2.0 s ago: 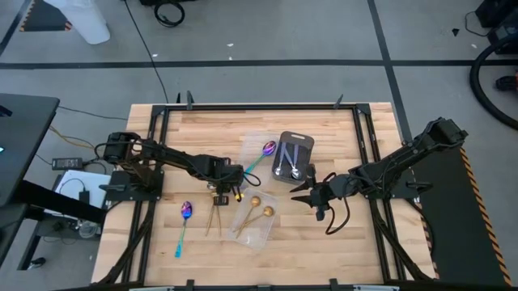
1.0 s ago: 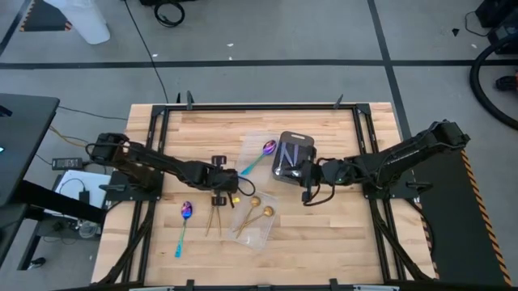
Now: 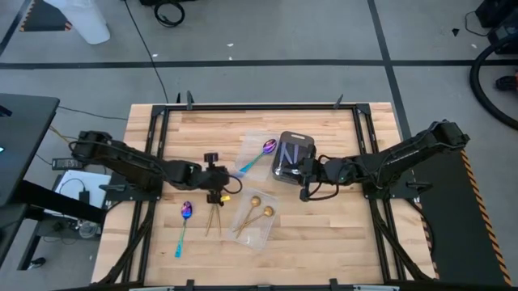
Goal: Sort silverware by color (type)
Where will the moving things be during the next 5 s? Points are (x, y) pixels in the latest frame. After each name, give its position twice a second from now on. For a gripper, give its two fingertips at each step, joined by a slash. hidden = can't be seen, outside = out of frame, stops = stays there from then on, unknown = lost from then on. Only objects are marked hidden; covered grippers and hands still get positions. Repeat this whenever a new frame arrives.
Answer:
silver spoon: hidden (229, 172) (244, 162) (245, 156) (246, 154) (249, 157) (253, 158) (257, 158) (270, 158) (273, 157) (280, 159)
robot's left gripper: (226, 174)/(227, 177) (235, 169)/(235, 172) (248, 157)/(249, 160) (248, 142)/(249, 145) (251, 150)/(252, 152) (253, 152)/(254, 155) (254, 150)/(255, 153) (265, 154)/(265, 157) (278, 155)/(278, 159) stops
robot's right gripper: (283, 172)/(284, 167) (281, 170)/(282, 164) (279, 162)/(281, 155) (277, 152)/(279, 144) (276, 153)/(279, 143) (276, 157)/(278, 145) (276, 161)/(277, 148) (276, 159)/(277, 146) (276, 159)/(277, 147) (276, 155)/(277, 151) (276, 155)/(277, 150)

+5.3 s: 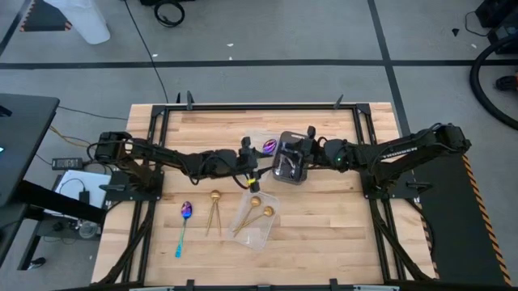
robot's left gripper: (273, 156)/(275, 166) (269, 159)/(272, 169) (270, 161)/(273, 170) (272, 162)/(274, 172) (272, 162)/(274, 172) (265, 164)/(267, 174) (250, 173)/(252, 183) (231, 179)/(233, 189) (211, 197)/(215, 205) (192, 214)/(198, 221) (190, 224)/(197, 230)
robot's right gripper: (279, 151)/(281, 146) (286, 146)/(288, 142) (291, 146)/(293, 142) (294, 148)/(296, 146) (294, 152)/(296, 150) (293, 153)/(298, 150) (290, 153)/(293, 149) (282, 151)/(285, 144) (280, 162)/(283, 153) stops

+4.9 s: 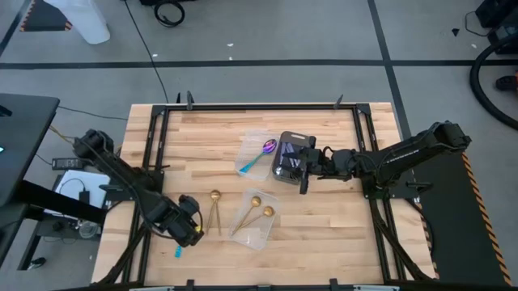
gold spoon: (212, 210) (212, 210) (212, 210) hidden hidden (210, 206) (212, 205) (215, 202) (219, 200) (225, 202) (234, 207)
robot's left gripper: (188, 223)/(194, 229) (196, 223)/(202, 229) (203, 217)/(209, 223) (209, 209)/(214, 214) (209, 210)/(212, 214) (208, 209)/(208, 210) (206, 200)/(207, 201) (210, 193)/(211, 194) (214, 195)/(215, 195) (228, 201)/(229, 202) (243, 207)/(243, 208)

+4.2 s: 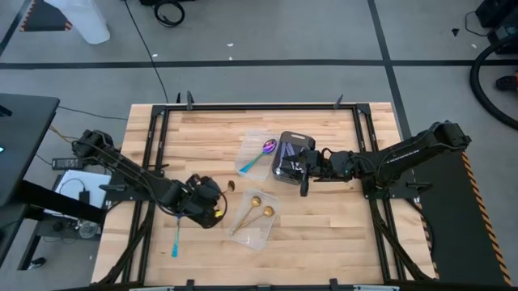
gold spoon: (220, 199) (229, 204) (238, 209) (246, 213) (250, 216) stops
robot's left gripper: (219, 197)/(220, 198) (234, 204)/(235, 205) (246, 208)/(246, 209) (252, 212)/(252, 213) (252, 218)/(253, 219) (252, 218)/(253, 220) (251, 217)/(253, 222) (239, 209)/(241, 214) (217, 204)/(221, 209) (213, 205)/(216, 209) (214, 201)/(218, 204)

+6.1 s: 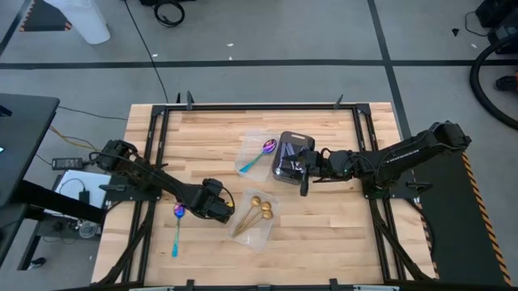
gold spoon: hidden hidden hidden (219, 201) (220, 198) (219, 195) (222, 197) (226, 199) (229, 200) (238, 202) (247, 208)
robot's left gripper: (215, 201)/(220, 203) (215, 204)/(218, 205) (217, 204)/(217, 205) (221, 199)/(222, 199) (223, 197)/(223, 197) (223, 193)/(224, 193) (223, 192)/(223, 193) (229, 196)/(229, 197) (231, 198)/(232, 198) (241, 201)/(242, 202) (252, 208)/(252, 209)

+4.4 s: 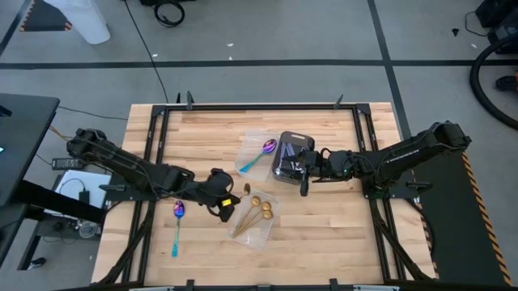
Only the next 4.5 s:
gold spoon: (253, 217) (253, 217) (253, 217) (253, 217) (253, 217) (253, 217) (246, 221) (236, 227) stops
gold spoon: (236, 201) (246, 207) (252, 214) (251, 218) (251, 220) (250, 221) (241, 223) (229, 227) stops
gold spoon: (248, 215) (248, 215) (248, 215) (247, 215) (246, 214) (246, 215) (238, 219) (226, 224) stops
gold spoon: (254, 223) (254, 223) (254, 223) (254, 223) (254, 223) (254, 223) (247, 227) (236, 233) stops
clear plastic container: (253, 219) (253, 219) (253, 219) (253, 219) (253, 219) (252, 219) (244, 223) (233, 228) stops
robot's left gripper: (239, 200)/(240, 200) (251, 207)/(251, 207) (256, 214)/(256, 214) (255, 217)/(255, 218) (254, 215)/(257, 220) (254, 216)/(256, 222) (234, 227)/(236, 233) (223, 232)/(226, 238) (219, 238)/(221, 243) (182, 239)/(186, 244)

